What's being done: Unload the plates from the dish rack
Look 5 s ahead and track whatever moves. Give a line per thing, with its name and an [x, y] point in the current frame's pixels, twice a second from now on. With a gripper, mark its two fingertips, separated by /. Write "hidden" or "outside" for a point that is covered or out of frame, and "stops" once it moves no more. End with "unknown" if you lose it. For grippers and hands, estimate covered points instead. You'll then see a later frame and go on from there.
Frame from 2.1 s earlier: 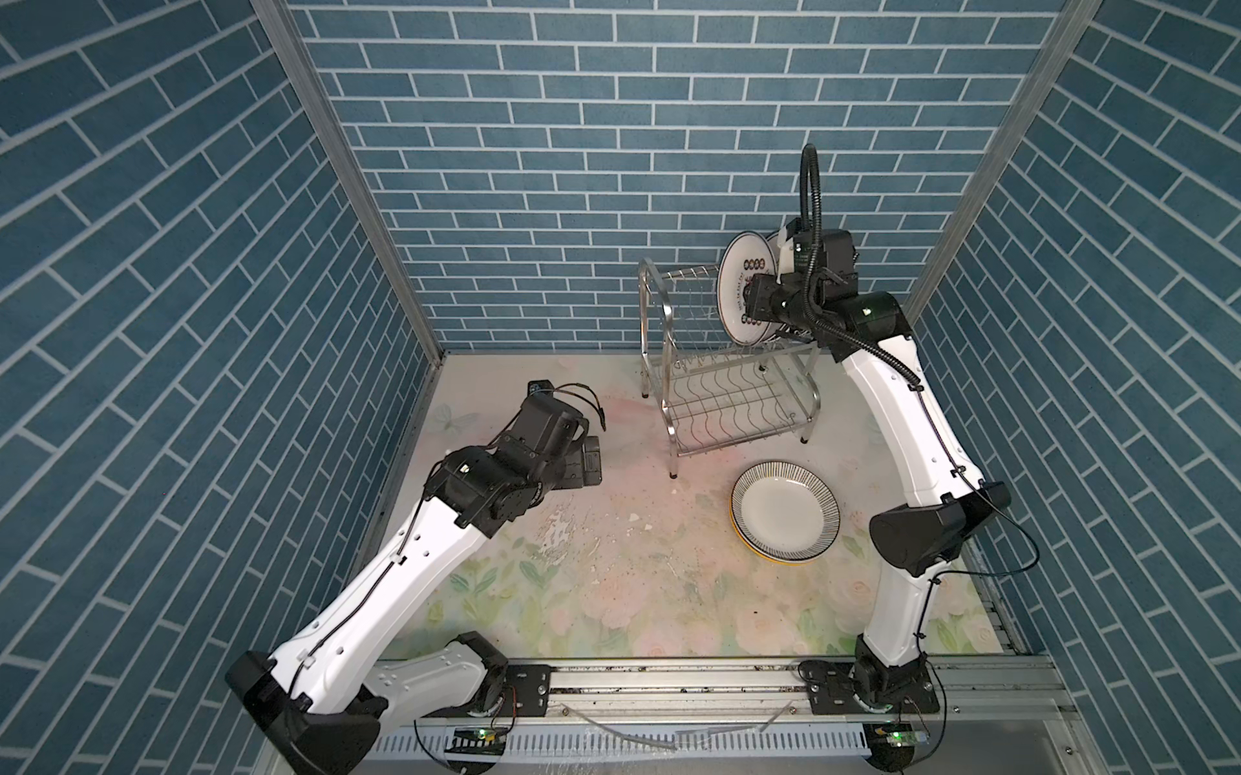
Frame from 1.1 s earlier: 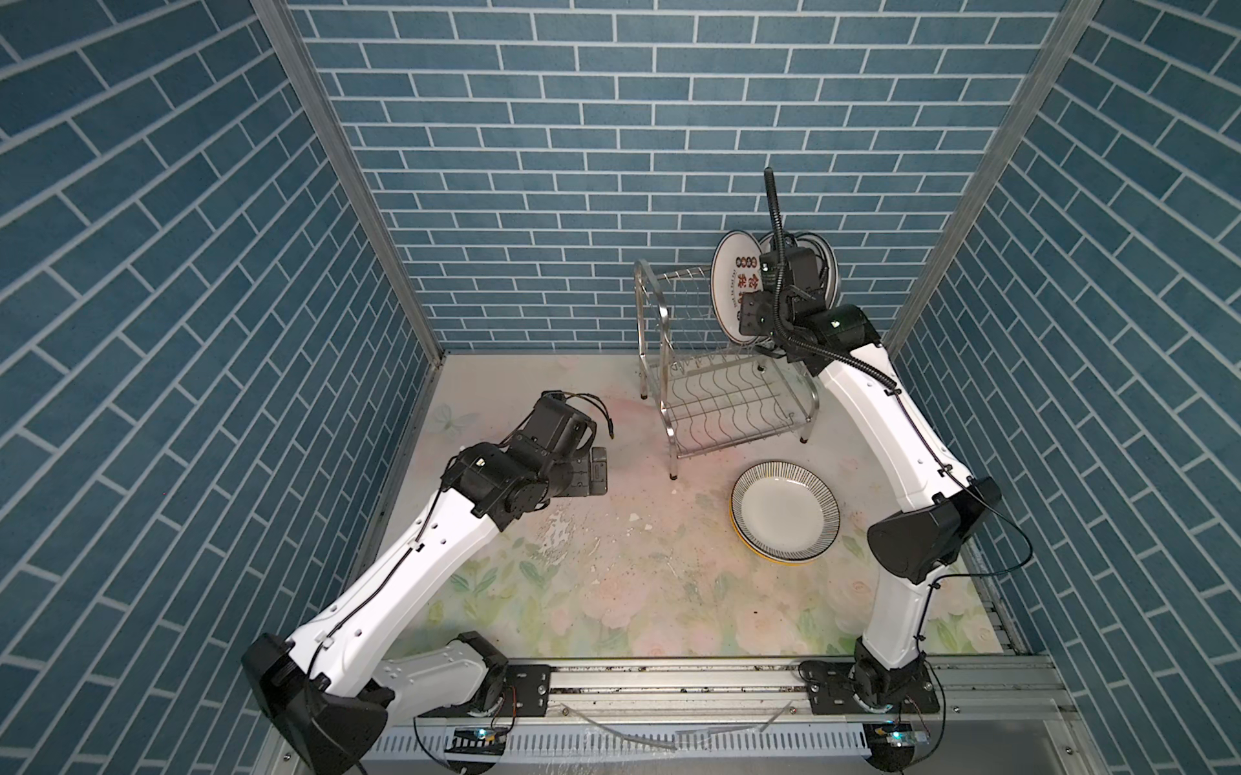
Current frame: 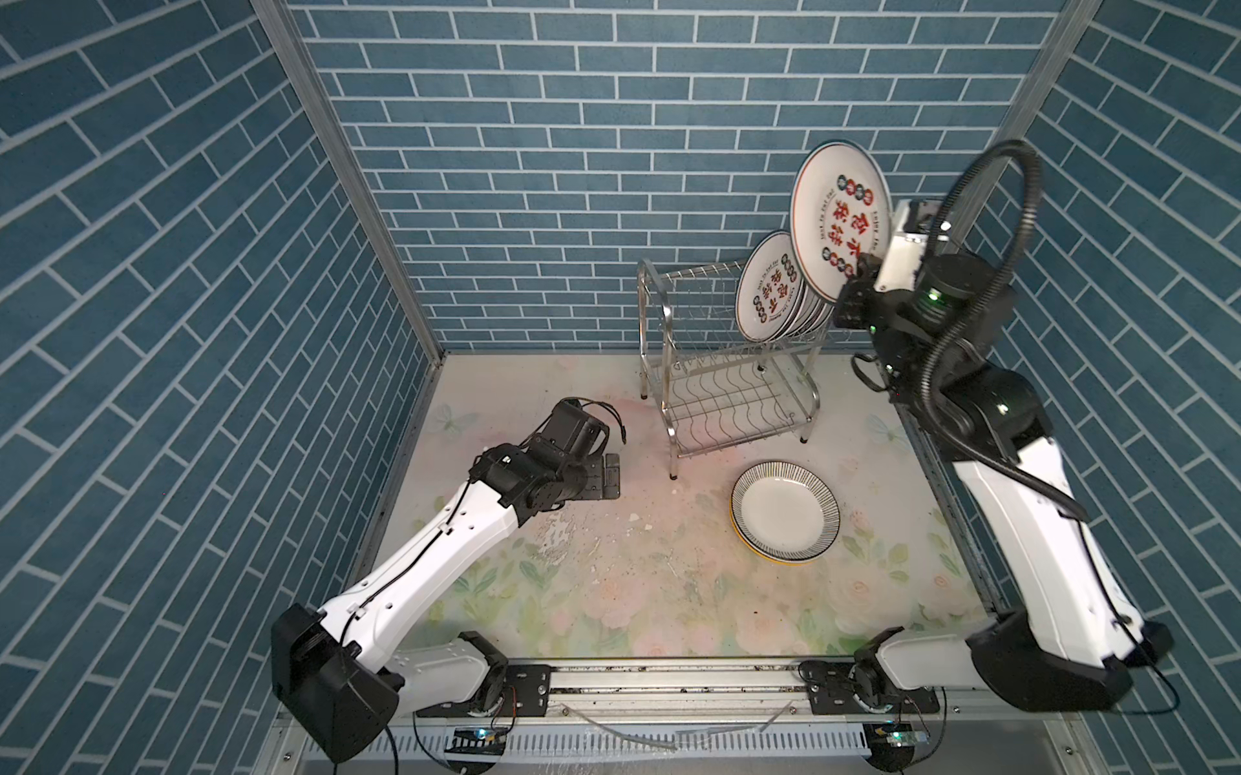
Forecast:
white plate with red characters: [842, 221] [945, 364] [864, 472] [768, 490] [715, 486] [679, 480] [653, 479] [635, 472] [629, 469] [619, 472] [596, 484]
robot's left gripper: [560, 476]/[614, 474] [557, 502]/[608, 499] [557, 521]/[607, 518] [585, 526]/[633, 524] [611, 527]/[653, 525] [607, 511]/[640, 505] [611, 505]/[631, 498] [601, 497]/[607, 493] [595, 489]/[597, 488] [587, 491]/[588, 490] [566, 504]/[568, 503]
robot's right gripper: [861, 255]/[866, 256] [972, 423]/[978, 425] [877, 506]/[882, 507] [785, 516]/[788, 517] [736, 504]/[739, 505] [699, 498]/[701, 500] [673, 498]/[675, 500] [654, 489]/[655, 490] [638, 489]/[648, 497] [633, 485]/[648, 495] [659, 475]/[680, 482]

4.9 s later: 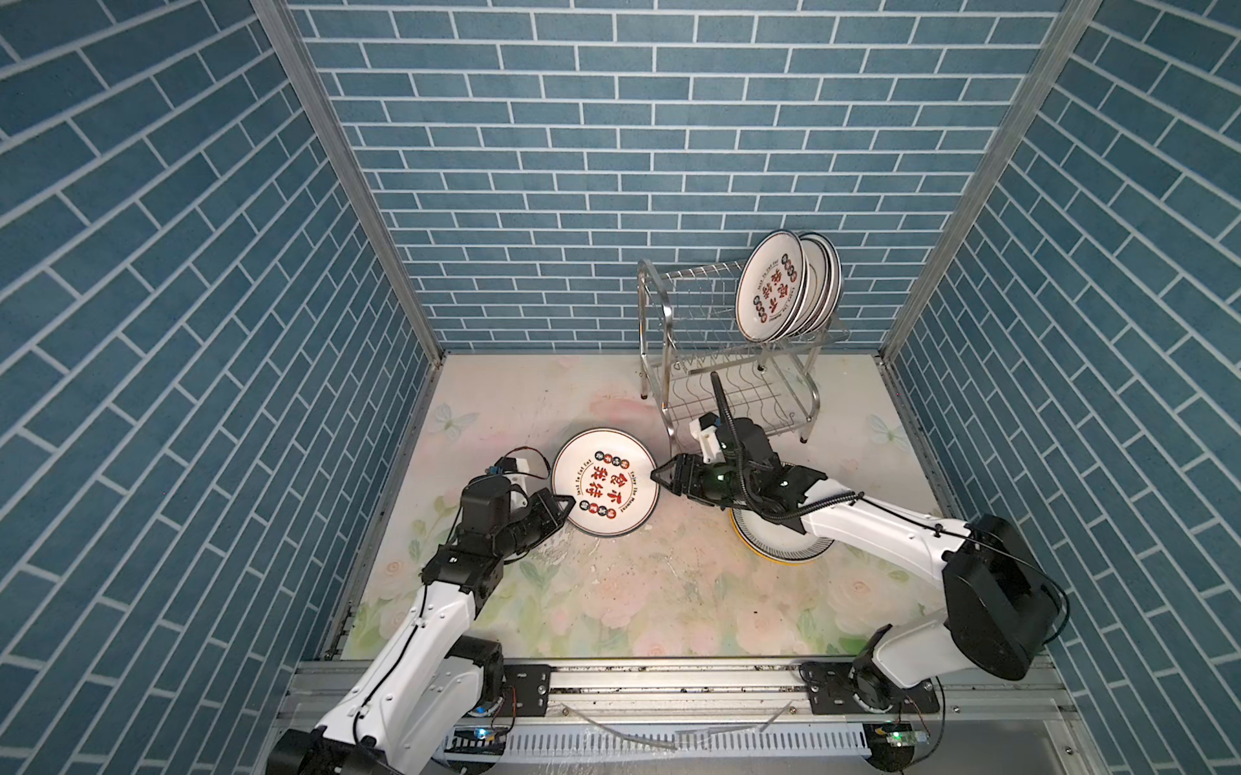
white plate with red characters: [605, 482] [558, 488] [547, 488] [537, 489] [539, 494] stops
robot's left gripper: [572, 501]/[574, 500] [531, 511]/[532, 510] [514, 517]/[515, 515] [511, 516]/[513, 514] [512, 530]/[518, 522] [504, 545]/[521, 521] [492, 543]/[511, 514] [486, 488]/[508, 459] [543, 448]/[572, 429] [562, 449]/[591, 432] [567, 450]/[596, 433]
robot's right gripper: [653, 475]/[672, 482] [694, 478]/[718, 483] [745, 480]/[772, 487] [745, 480]/[772, 488] [748, 479]/[775, 486] [754, 478]/[782, 485] [810, 454]/[850, 469] [834, 336]/[888, 356] [784, 277]/[836, 294] [771, 281]/[820, 297] [768, 278]/[807, 291]

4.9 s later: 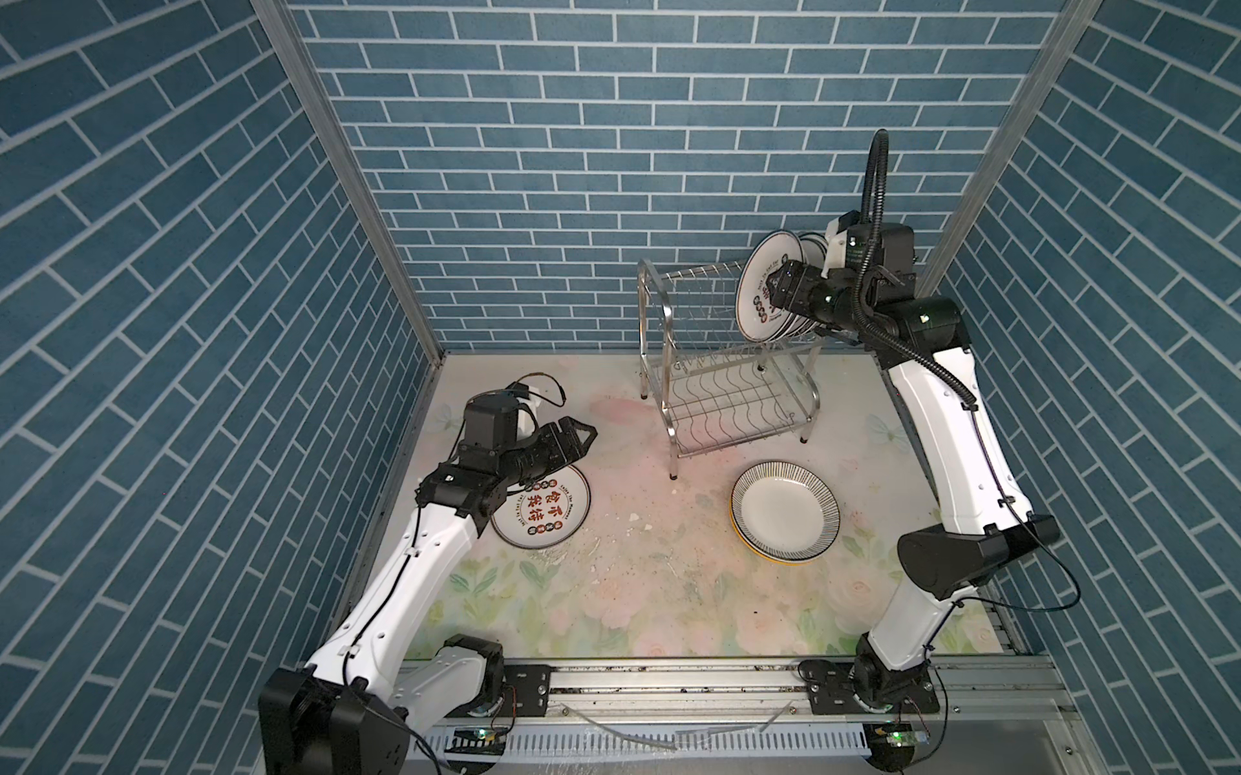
white plate with red characters: [770, 287] [770, 287] [767, 285] [761, 280] [757, 279] [750, 274] [758, 234] [884, 219] [937, 383] [835, 489] [739, 503]
robot's left gripper: [567, 448]/[595, 431] [569, 454]/[596, 438] [571, 455]/[597, 439] [572, 459]/[597, 443] [571, 465]/[598, 449] [572, 467]/[598, 450] [573, 471]/[599, 453] [591, 468]/[619, 453] [626, 496]/[657, 489] [626, 541]/[657, 533] [619, 535]/[648, 526]
robot's right gripper: [769, 279]/[810, 293] [762, 278]/[798, 290] [760, 281]/[789, 289] [765, 283]/[777, 285] [778, 284]/[782, 285] [773, 280]/[777, 280] [777, 247]/[781, 247] [901, 223]/[907, 223] [981, 416]/[987, 417] [865, 513]/[869, 514] [765, 513]/[767, 514]

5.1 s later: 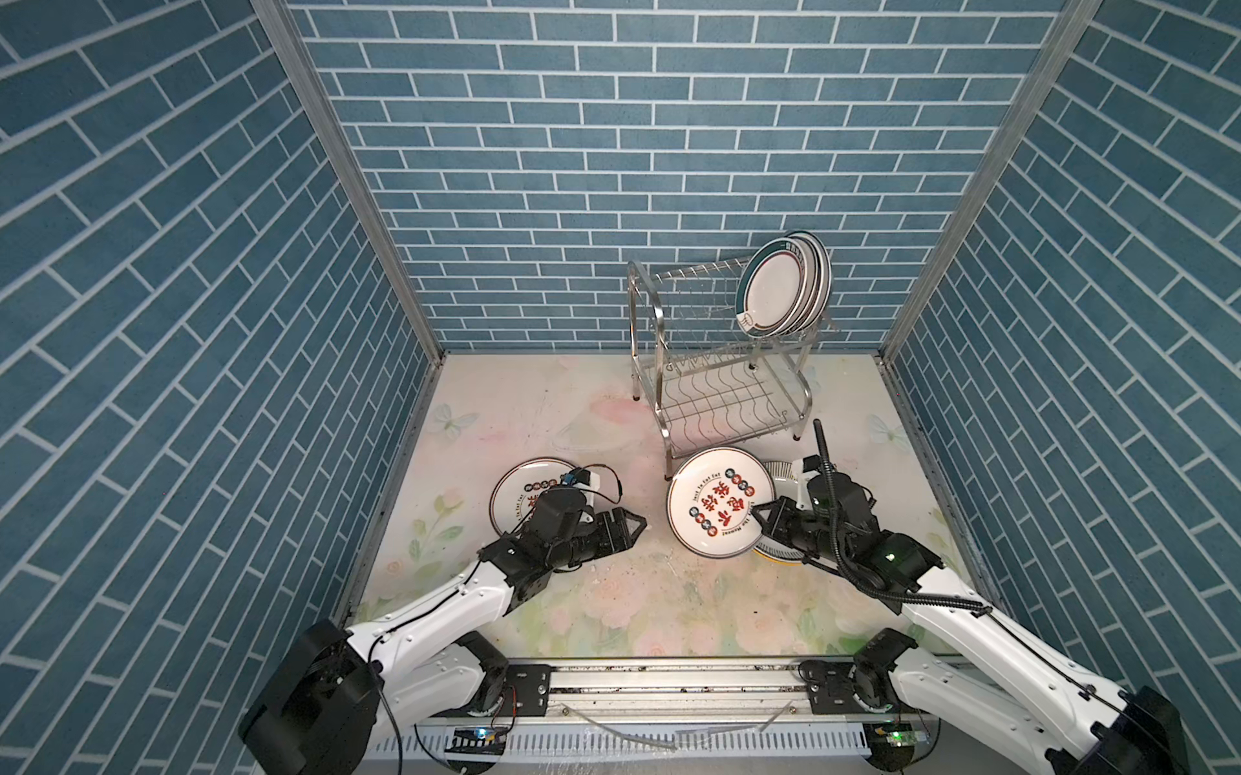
white plate with red characters: [721, 502] [678, 500] [647, 494] [628, 486] [624, 484] [598, 490] [573, 494] [547, 493] [537, 495] [537, 499] [536, 506]
robot's left gripper: [617, 533]/[645, 523] [604, 529]/[627, 516] [597, 522]/[615, 508] [605, 510]/[613, 503] [604, 504]/[608, 500] [595, 506]/[598, 504] [552, 514]/[555, 511] [523, 511]/[525, 507] [520, 515]/[522, 511] [520, 520]/[525, 512] [511, 534]/[528, 512]
robot's right gripper: [753, 511]/[755, 512] [704, 504]/[706, 505] [673, 502]/[674, 503] [657, 497]/[659, 498] [655, 495]/[657, 499] [647, 491]/[659, 503] [681, 480]/[700, 489] [697, 490]/[720, 493] stops

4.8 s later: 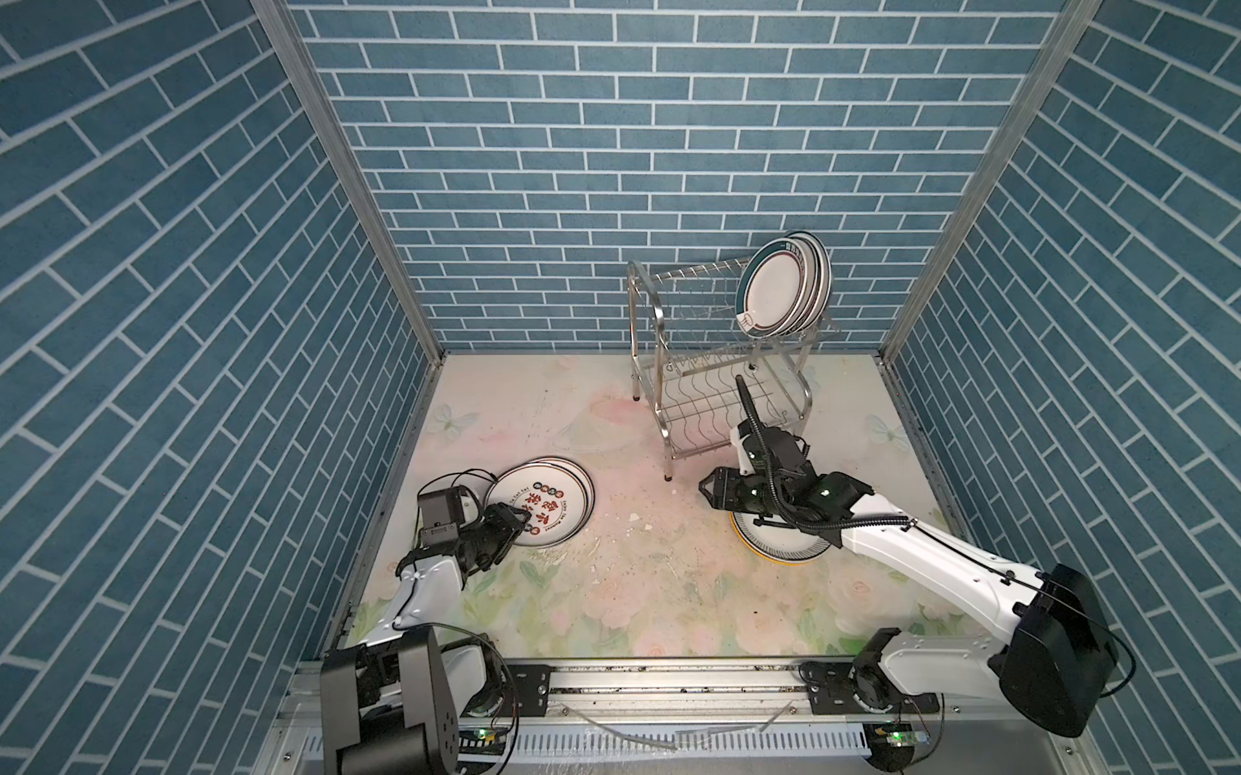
robot's left gripper: [517, 533]/[529, 514] [507, 537]/[527, 513] [497, 542]/[522, 514] [482, 539]/[520, 504] [482, 507]/[523, 476] [532, 461]/[585, 450] [592, 439]/[645, 439] [593, 434]/[646, 434] stops
robot's right gripper: [701, 486]/[723, 489] [697, 484]/[719, 487] [695, 485]/[717, 488] [698, 487]/[720, 490] [733, 450]/[773, 456] [778, 328]/[836, 338] [765, 283]/[818, 295] [764, 287]/[816, 299] [770, 274]/[822, 289] [758, 281]/[804, 294] [758, 284]/[800, 296]

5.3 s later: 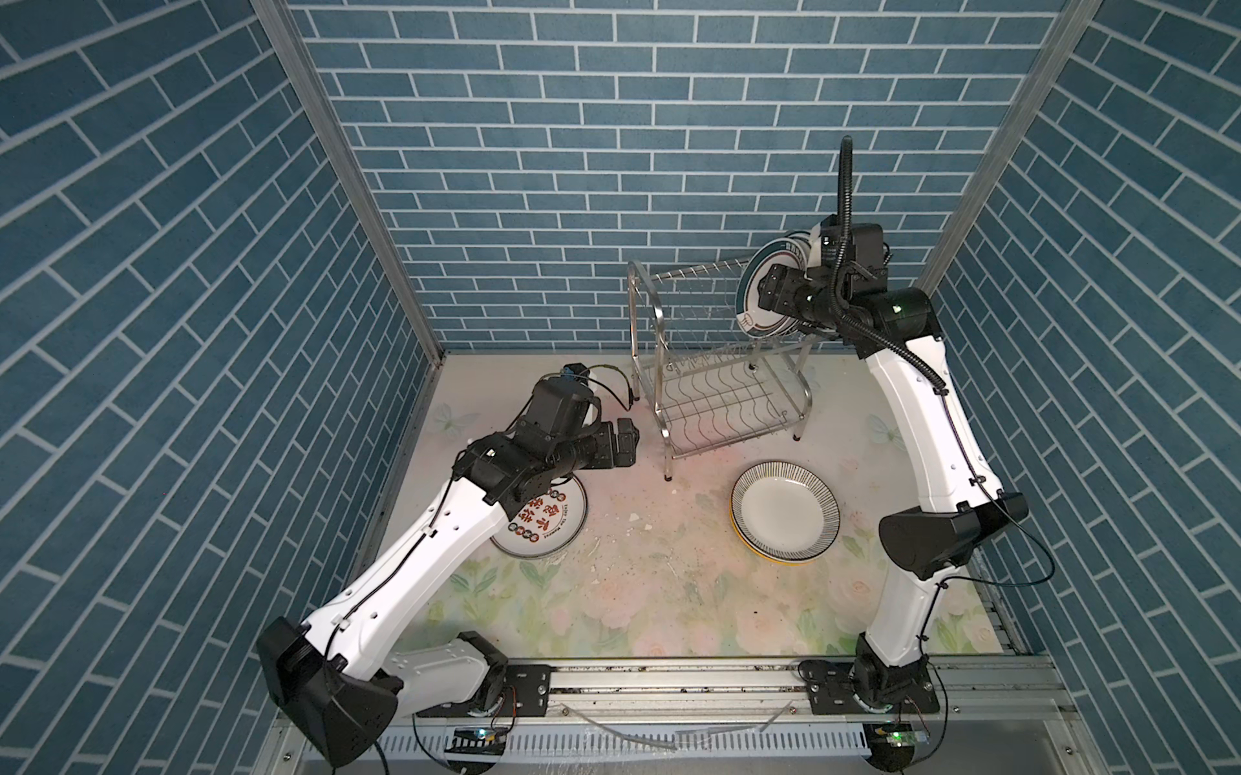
white plate with teal rim: [772, 289] [770, 289] [767, 289] [764, 286] [762, 283] [765, 282] [787, 277] [810, 272] [825, 287] [812, 385] [800, 482]
robot's left gripper: [585, 436]/[637, 434] [585, 436]/[637, 434] [584, 438]/[635, 435] [584, 442]/[635, 439] [583, 444]/[633, 440] [585, 445]/[634, 441] [586, 445]/[635, 440] [587, 446]/[636, 441] [581, 474]/[629, 468] [578, 516]/[623, 509] [573, 532]/[618, 523]
robot's right gripper: [760, 284]/[802, 296] [759, 288]/[797, 297] [764, 290]/[786, 295] [766, 283]/[779, 285] [772, 281]/[779, 282] [776, 286]/[780, 287] [778, 287]/[781, 287] [795, 275]/[799, 275] [873, 295]/[878, 295] [920, 433]/[924, 434] [843, 507]/[847, 508]

